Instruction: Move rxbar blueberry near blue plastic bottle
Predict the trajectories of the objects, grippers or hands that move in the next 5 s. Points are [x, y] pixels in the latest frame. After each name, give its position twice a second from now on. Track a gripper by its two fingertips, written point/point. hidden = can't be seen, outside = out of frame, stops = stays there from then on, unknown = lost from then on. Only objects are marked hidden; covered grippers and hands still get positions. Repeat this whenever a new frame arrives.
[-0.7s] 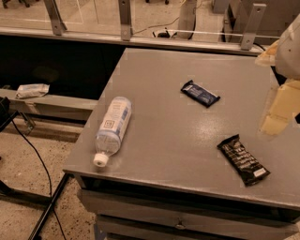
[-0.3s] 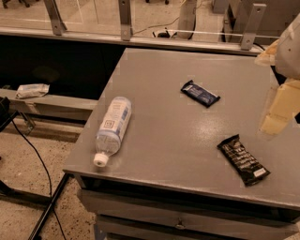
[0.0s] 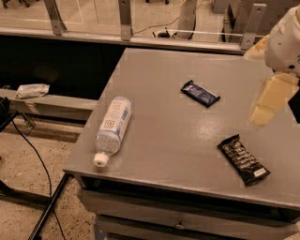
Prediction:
dark blue snack bar: [201, 94] [201, 94] [201, 94] [201, 94] [201, 94] [201, 94] [203, 91] [204, 88] [202, 87] [195, 89] [188, 102]
robot gripper: [254, 126]/[245, 57] [214, 109]/[215, 54] [194, 101]/[202, 59] [187, 100]/[200, 68] [187, 101]/[202, 74] [189, 99]/[201, 79] [193, 94]/[201, 82] [195, 91]/[201, 82] [194, 90]/[199, 80] [188, 95]/[192, 84] [182, 109]/[186, 97]

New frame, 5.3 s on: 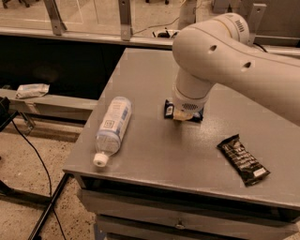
dark blue snack bar: [184, 111] [181, 109] [176, 95] [172, 85] [170, 93] [168, 102] [165, 111] [162, 117] [161, 125] [161, 128] [161, 128]
robot gripper: [179, 119]/[182, 106] [176, 118]/[179, 104] [171, 104]/[174, 90] [167, 93]/[171, 79] [165, 101]/[169, 87] [164, 110]/[166, 97] [160, 119]/[162, 105] [157, 125]/[159, 111] [157, 134]/[158, 111] [161, 144]/[161, 95] [169, 142]/[164, 83]

